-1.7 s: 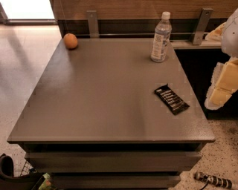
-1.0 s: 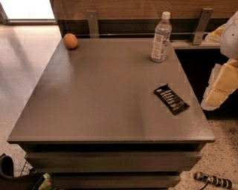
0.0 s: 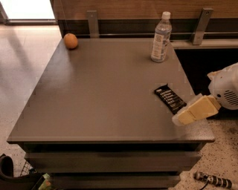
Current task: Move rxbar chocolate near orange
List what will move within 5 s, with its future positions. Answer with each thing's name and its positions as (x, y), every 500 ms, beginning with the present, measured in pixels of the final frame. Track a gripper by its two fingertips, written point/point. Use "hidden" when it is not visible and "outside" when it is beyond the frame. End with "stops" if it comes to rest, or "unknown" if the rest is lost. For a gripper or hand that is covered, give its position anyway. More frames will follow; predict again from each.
white gripper with yellow fingers: (175, 121)/(208, 75) (166, 111)/(205, 76) (163, 104)/(205, 74) (163, 101)/(206, 72) (161, 107)/(200, 79) (158, 112)/(192, 86) (155, 114)/(187, 86) (153, 112)/(183, 86) (151, 106)/(179, 85) (157, 98)/(170, 85) (160, 96)/(171, 86)

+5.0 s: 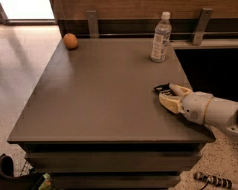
black rxbar chocolate bar: (172, 98) (172, 98) (172, 98) (172, 98) (172, 98) (171, 83) (168, 67) (161, 50) (149, 36) (144, 31) (138, 29)
white gripper with yellow fingers: (160, 96)/(171, 86) (160, 96)/(171, 86) (160, 96)/(171, 86) (160, 96)/(171, 86) (160, 96)/(171, 86) (160, 82)/(170, 72) (157, 66)/(167, 56) (151, 50)/(161, 40) (138, 36)/(148, 26) (134, 31)/(143, 21) (128, 30)/(137, 20)

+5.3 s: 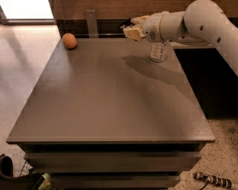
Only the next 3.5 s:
black rxbar chocolate bar: (133, 29) (118, 26) (107, 24) (101, 26) (98, 32) (96, 39) (94, 42) (93, 51)
white gripper with yellow fingers: (124, 30)/(132, 20) (110, 28)/(116, 19) (100, 26)/(106, 17) (93, 27)/(101, 19) (91, 33)/(99, 26) (89, 39)/(96, 33) (87, 42)/(95, 36) (82, 47)/(98, 36)

